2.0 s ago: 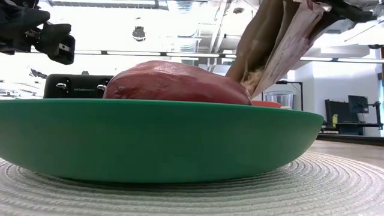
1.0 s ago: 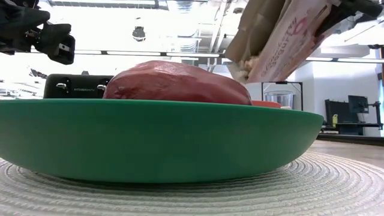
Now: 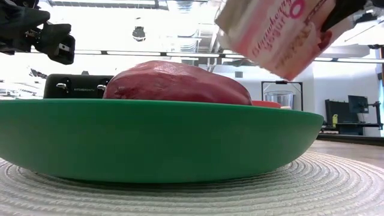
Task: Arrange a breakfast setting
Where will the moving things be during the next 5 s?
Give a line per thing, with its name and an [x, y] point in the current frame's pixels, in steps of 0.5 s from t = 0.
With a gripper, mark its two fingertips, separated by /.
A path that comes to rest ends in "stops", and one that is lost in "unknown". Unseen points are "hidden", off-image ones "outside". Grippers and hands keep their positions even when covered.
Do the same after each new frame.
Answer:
pink cereal box: [286, 21] [268, 7] [251, 15] [234, 23] [217, 31] [214, 61] [214, 70] [214, 72] stops
robot's right gripper: [319, 31]/[310, 25] [301, 13]/[298, 10] outside/[270, 4] [233, 20]/[244, 23] [218, 53]/[231, 57] [211, 79]/[225, 83] [209, 94]/[223, 97] [208, 100]/[222, 103] [205, 102]/[223, 107] [200, 103]/[226, 109] [198, 87]/[225, 93]

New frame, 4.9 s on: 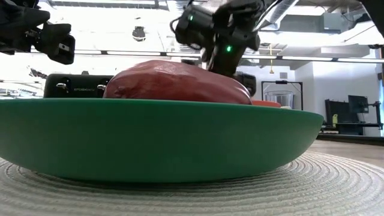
robot's right gripper: [197, 92]/[225, 98] [193, 66]/[221, 75] [206, 29]/[231, 40] outside outside/[282, 1] outside/[305, 28] [345, 14]/[311, 44] [377, 7]/[323, 43] [376, 20]/[323, 54] stops

